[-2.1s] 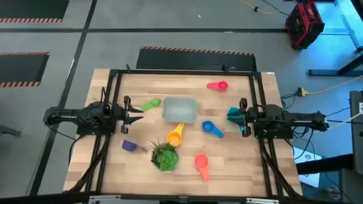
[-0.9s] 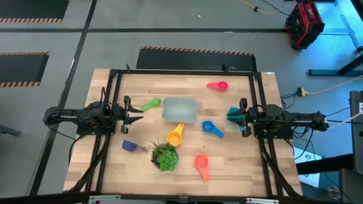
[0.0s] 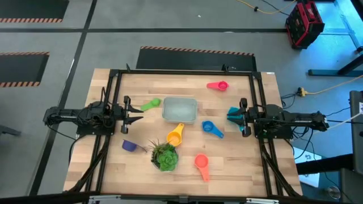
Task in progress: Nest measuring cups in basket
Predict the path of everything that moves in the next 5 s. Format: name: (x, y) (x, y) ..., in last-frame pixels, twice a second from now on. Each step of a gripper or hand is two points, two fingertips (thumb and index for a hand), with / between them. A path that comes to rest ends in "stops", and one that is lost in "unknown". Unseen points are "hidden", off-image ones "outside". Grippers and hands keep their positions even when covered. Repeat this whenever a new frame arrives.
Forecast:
robot's right gripper: (227, 118)/(227, 115) (227, 119)/(227, 114) (228, 121)/(227, 112) (231, 117)/(230, 108) (221, 116)/(220, 106) (200, 115)/(200, 104) (181, 120)/(180, 110) (175, 129)/(173, 119) (172, 132)/(170, 123) (172, 136)/(169, 127) (173, 138)/(170, 130)

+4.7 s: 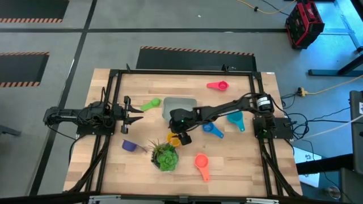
yellow measuring cup: (175, 136) (178, 137) (177, 137) (177, 137) (181, 136) (192, 131) (211, 121) (223, 116) (230, 115) (236, 115) (239, 112)
robot's right gripper: (172, 137)/(169, 128) (174, 138)/(171, 130) (173, 135)/(172, 133) (172, 134)/(172, 134) (175, 134)/(175, 134) (186, 128)/(186, 128) (209, 111)/(210, 111) (222, 112)/(223, 112) (230, 110)/(230, 110) (236, 111)/(236, 111) (241, 108)/(241, 108)

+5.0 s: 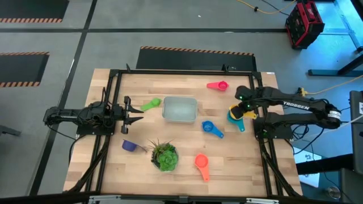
robot's right gripper: (241, 108)/(241, 108) (241, 109)/(241, 109) (240, 111)/(240, 110) (239, 110)/(240, 110) (239, 110)/(240, 110) (239, 111)/(240, 110) (238, 111)/(239, 111) (238, 111)/(238, 111) (237, 112)/(238, 112) stops

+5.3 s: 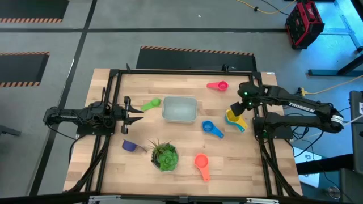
robot's left gripper: (144, 113)/(144, 118) (144, 113)/(144, 118) (144, 111)/(144, 115) (142, 108)/(143, 113) (139, 103)/(139, 107) (143, 108)/(143, 112) (136, 124)/(136, 126) (136, 131)/(137, 134) (130, 137)/(130, 140) (126, 139)/(126, 142) (129, 139)/(129, 143)
robot's right gripper: (234, 109)/(239, 106) (229, 98)/(233, 94) (224, 93)/(227, 88) (219, 96)/(221, 92) (214, 95)/(216, 90) stops

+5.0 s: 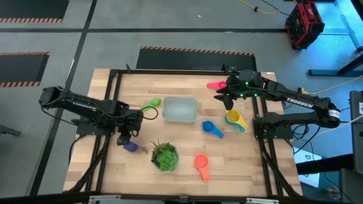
purple measuring cup: (132, 147) (133, 150) (134, 150) (134, 150) (135, 139) (139, 134) (145, 128) (158, 119) (170, 114) (179, 118) (183, 119)
passer-by's hand: outside outside outside (17, 157)/(22, 164) (52, 87)/(54, 92) (105, 37)/(106, 44) (137, 12)/(137, 19) outside outside outside outside
robot's left gripper: (129, 139)/(129, 143) (129, 143)/(128, 146) (132, 146)/(131, 149) (132, 147)/(131, 150) (131, 148)/(131, 152) (133, 147)/(133, 147) (143, 139)/(143, 139) (155, 127)/(155, 127) (168, 122)/(168, 122) (175, 124)/(175, 124) (178, 124)/(178, 124)
robot's right gripper: (214, 97)/(216, 92) (215, 98)/(217, 93) (215, 98)/(217, 93) (215, 98)/(217, 93) (215, 98)/(217, 93) (215, 98)/(217, 93) (215, 98)/(217, 93) (214, 97)/(216, 92) (207, 95)/(208, 90) (198, 98)/(198, 96) (194, 104)/(195, 102)

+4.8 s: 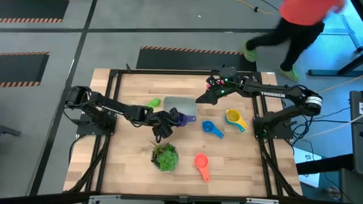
purple measuring cup: (182, 120) (185, 118) (185, 118) (185, 117) (185, 116) (186, 113) (192, 104) (207, 98) (218, 100) (222, 106) (217, 118)
robot's right gripper: (196, 102)/(196, 101) (193, 109)/(194, 108) (192, 117)/(193, 116) (192, 117)/(193, 117) (193, 117)/(193, 117) (192, 115)/(192, 115) (196, 108)/(196, 108) (216, 102)/(216, 102) (234, 104)/(234, 104) (228, 113)/(228, 113) (227, 125)/(227, 125)

